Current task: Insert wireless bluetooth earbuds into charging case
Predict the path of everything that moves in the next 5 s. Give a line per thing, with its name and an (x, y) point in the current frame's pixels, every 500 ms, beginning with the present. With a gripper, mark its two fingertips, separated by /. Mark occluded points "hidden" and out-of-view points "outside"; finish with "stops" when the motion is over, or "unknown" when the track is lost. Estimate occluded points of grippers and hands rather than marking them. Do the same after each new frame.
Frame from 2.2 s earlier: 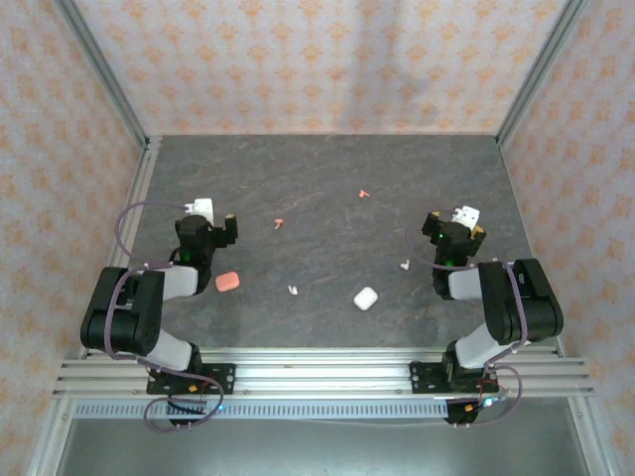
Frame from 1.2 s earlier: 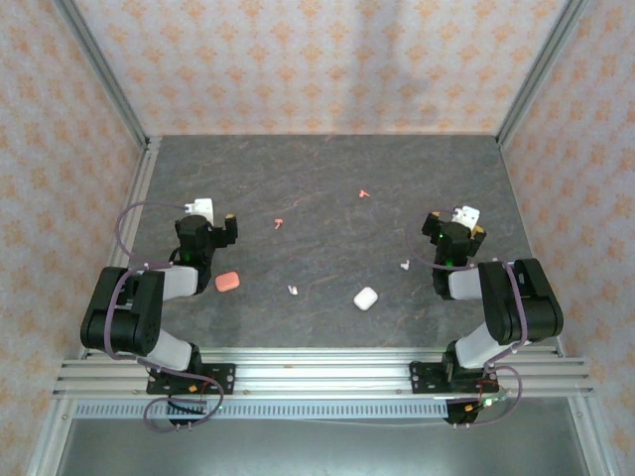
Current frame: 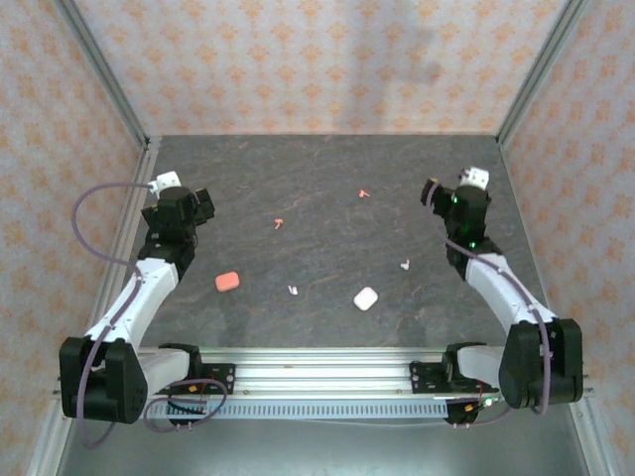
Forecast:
white charging case: (365, 298) (365, 298) (365, 298) (364, 299) (361, 295) (352, 273) (336, 218) (330, 202) (329, 199) (327, 193) (327, 184)
robot's left gripper: (158, 203)/(196, 192) (212, 222)/(247, 217) (224, 232)/(258, 228) (224, 231)/(258, 227) (229, 227)/(262, 225) (253, 217)/(283, 225) (300, 207)/(326, 226) (312, 198)/(332, 211) (323, 198)/(335, 205) (328, 199)/(332, 201) (323, 186)/(326, 187)
robot's right gripper: (429, 187)/(467, 189) (353, 267)/(380, 246) (351, 309)/(375, 286) (354, 317)/(374, 297) (354, 313)/(369, 302) (337, 279)/(354, 275) (323, 217)/(340, 222) (318, 205)/(332, 213) (316, 204)/(328, 213) (316, 202)/(328, 212) (330, 191)/(345, 201)

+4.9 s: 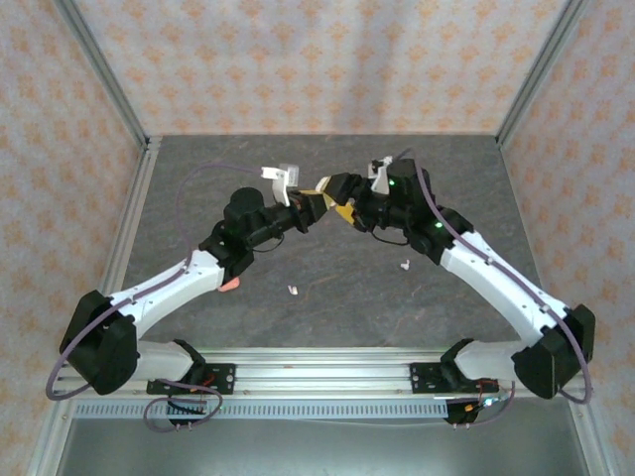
white charging case: (326, 188) (329, 168) (327, 163) (323, 165) (320, 181) (319, 192) (319, 195) (317, 203) (315, 213) (285, 221) (256, 229)
robot's left gripper: (327, 191)/(331, 193) (329, 168)/(331, 168) (328, 163)/(330, 163) (324, 166)/(328, 166) (293, 179)/(308, 182) (293, 195)/(307, 207) (312, 194)/(317, 198) (315, 202)/(315, 202) (307, 218)/(308, 219) (276, 230)/(277, 231) (237, 235)/(238, 235)
robot's right gripper: (319, 196)/(334, 207) (339, 181)/(349, 186) (332, 171)/(336, 173) (330, 173)/(331, 174) (327, 188)/(328, 188) (328, 199)/(329, 197) (327, 202)/(328, 200) (324, 205)/(329, 199) (321, 207)/(330, 201) (332, 218)/(347, 216) (288, 289)/(292, 287)

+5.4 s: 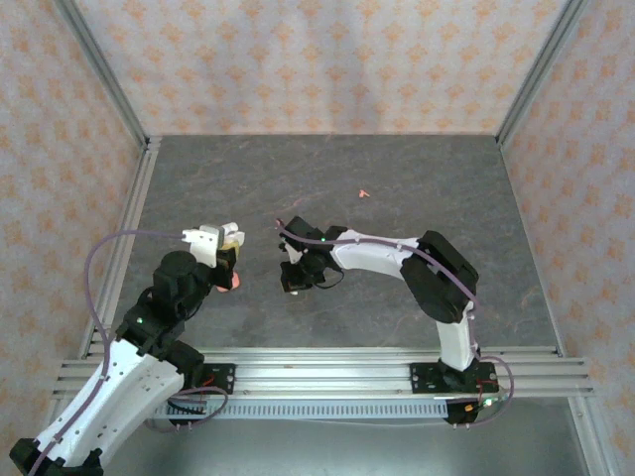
white charging case: (232, 236) (236, 239) (235, 239) (234, 238) (238, 240) (241, 241) (246, 242) (253, 242) (263, 241) (279, 239) (279, 241)
white earbud: (293, 290) (293, 290) (284, 297) hidden hidden hidden (335, 259) (335, 258) (335, 259) (332, 263) (332, 265)
robot's left gripper: (230, 243)/(231, 243) (234, 244)/(235, 245) (233, 244)/(234, 244) (232, 243)/(234, 244) (232, 243)/(234, 244) (238, 246)/(239, 246) (243, 247)/(244, 247) (249, 246)/(250, 247) (259, 245)/(260, 246) (276, 245)/(277, 246) (274, 246)/(275, 247)
robot's right gripper: (285, 292)/(286, 292) (300, 278)/(302, 278) (285, 297)/(296, 290) (278, 302)/(289, 294) (289, 294)/(297, 289) (315, 268)/(324, 266) (342, 256)/(350, 257) (346, 239)/(350, 239) (334, 249)/(335, 249) (336, 269)/(336, 269) (325, 252)/(338, 249)

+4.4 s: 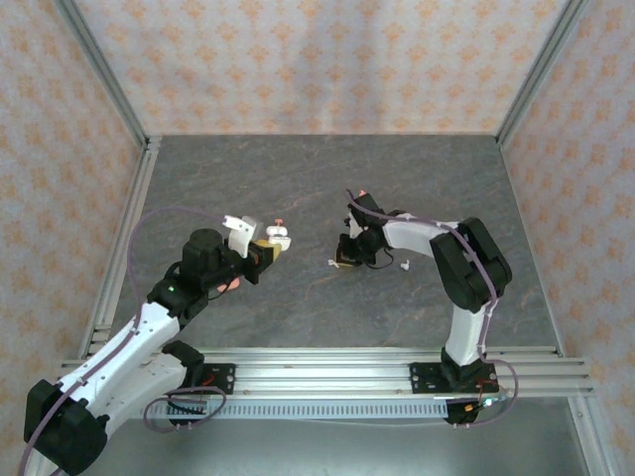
white charging case: (279, 239) (280, 240) (277, 247) (278, 248) (278, 250) (281, 249) (293, 240) (300, 230) stops
white earbud: (332, 263) (332, 265) (332, 265) (333, 265) (334, 265) (332, 259) (318, 227) (304, 207) (299, 210) (295, 217) (295, 218)
robot's left gripper: (274, 244)/(275, 244) (274, 245)/(276, 246) (272, 252)/(273, 253) (270, 256)/(271, 257) (271, 256)/(272, 257) (276, 257)/(277, 258) (286, 247)/(287, 249) (296, 236)/(296, 238) (296, 232)/(297, 233) stops
robot's right gripper: (336, 265)/(336, 265) (333, 258)/(343, 257) (319, 267)/(333, 260) (320, 269)/(333, 261) (327, 270)/(332, 266) (328, 261)/(331, 260) (322, 221)/(324, 219) (301, 215)/(303, 212) (296, 219)/(297, 216) (292, 227)/(294, 224) (293, 229)/(295, 224)

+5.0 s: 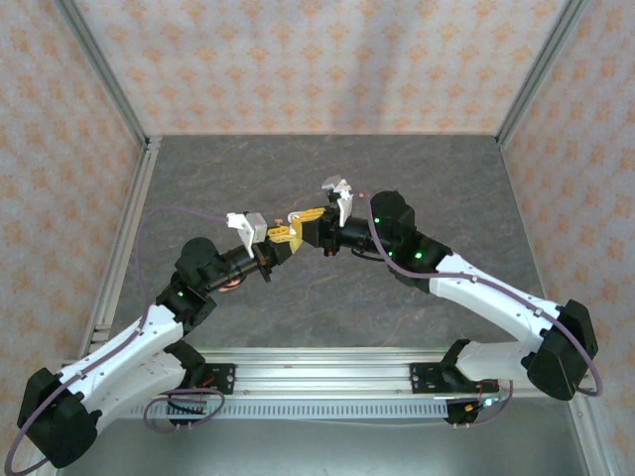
white charging case: (301, 225) (301, 226) (301, 226) (300, 226) (299, 225) (299, 225) (297, 226) (299, 232) (298, 235) (297, 239) (296, 242)
white earbud: (295, 218) (295, 221) hidden hidden hidden (294, 228) (292, 229) (294, 234) (293, 237) (292, 241) (291, 244)
robot's left gripper: (297, 231)/(298, 232) (297, 232)/(298, 233) (297, 233)/(298, 234) (295, 232)/(296, 233) (294, 232)/(295, 233) (294, 233)/(295, 234) (293, 235)/(294, 236) (294, 240)/(295, 241) (294, 242)/(295, 243) (290, 243)/(291, 244) (292, 252)/(293, 253)
robot's right gripper: (293, 229)/(295, 225) (292, 233)/(296, 225) (291, 236)/(298, 224) (291, 232)/(302, 215) (293, 230)/(301, 218) (299, 235)/(300, 232) (296, 234)/(297, 233) (301, 233)/(302, 232) (294, 237)/(295, 236) (319, 227)/(321, 225) (370, 250)/(376, 250)

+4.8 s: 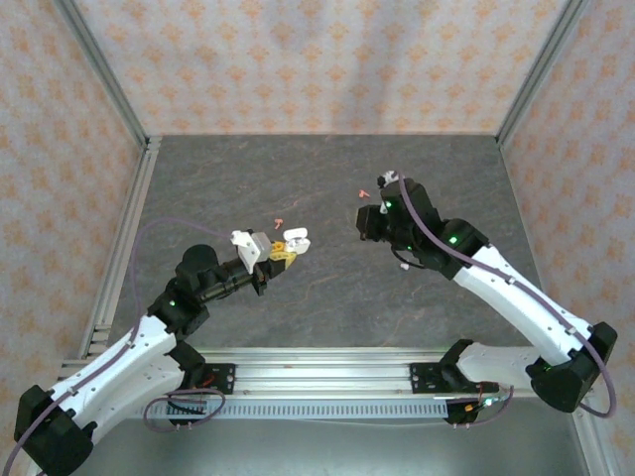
white charging case: (297, 241) (294, 242) (299, 240) (312, 236) (351, 234) (356, 236) (353, 235) (351, 236) (350, 238) (349, 238) (345, 240)
white earbud: (292, 243) (290, 245) (295, 242) (308, 237) (347, 235) (352, 237) (349, 236) (347, 238) (346, 239) stops
white earbud: (405, 265) hidden hidden hidden (405, 265) (402, 275) (402, 275) (402, 276) (402, 276) (402, 275) (389, 270)
robot's left gripper: (291, 249)/(292, 250) (290, 254)/(290, 256) (289, 250)/(289, 251) (307, 242)/(308, 243) (346, 240)/(347, 241) (351, 242)/(352, 244) (348, 242)/(349, 243) (346, 243)/(346, 245) stops
robot's right gripper: (355, 220)/(360, 219) (398, 264)/(404, 265) (397, 283)/(401, 283) (390, 258)/(392, 259) (401, 257)/(403, 258) (403, 276)/(406, 276) (406, 274)/(413, 276) (393, 275)/(406, 275) (391, 277)/(402, 276) (394, 277)/(401, 276) (389, 268)/(393, 268)

